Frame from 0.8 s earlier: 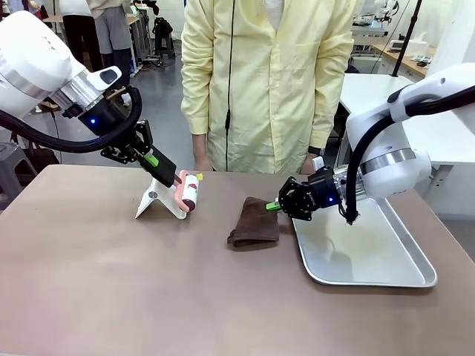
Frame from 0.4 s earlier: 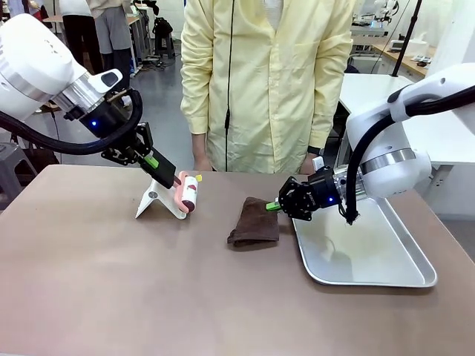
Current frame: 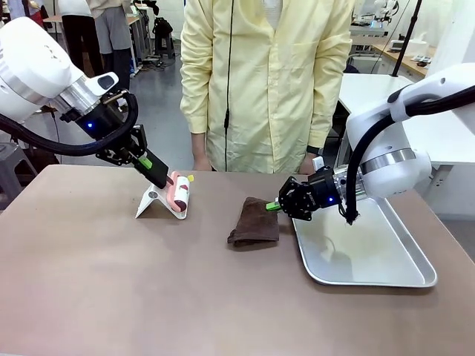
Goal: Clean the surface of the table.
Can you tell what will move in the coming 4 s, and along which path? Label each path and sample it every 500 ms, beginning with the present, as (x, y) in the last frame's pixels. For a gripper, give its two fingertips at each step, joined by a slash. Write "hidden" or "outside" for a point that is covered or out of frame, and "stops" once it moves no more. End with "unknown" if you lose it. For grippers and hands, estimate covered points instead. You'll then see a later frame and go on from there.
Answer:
robot's left gripper: (151, 168)/(145, 171) (151, 171)/(146, 174) (153, 173)/(147, 176) (160, 166)/(136, 178) (158, 169)/(136, 179) (147, 160)/(120, 175) (102, 160)/(82, 180) (35, 156)/(39, 190) (39, 155)/(41, 188)
robot's right gripper: (268, 211)/(267, 210) (268, 211)/(267, 210) (268, 211)/(267, 210) (273, 218)/(265, 204) (277, 223)/(265, 199) (293, 218)/(278, 195) (337, 205)/(324, 181) (384, 190)/(390, 152) (381, 191)/(387, 153)

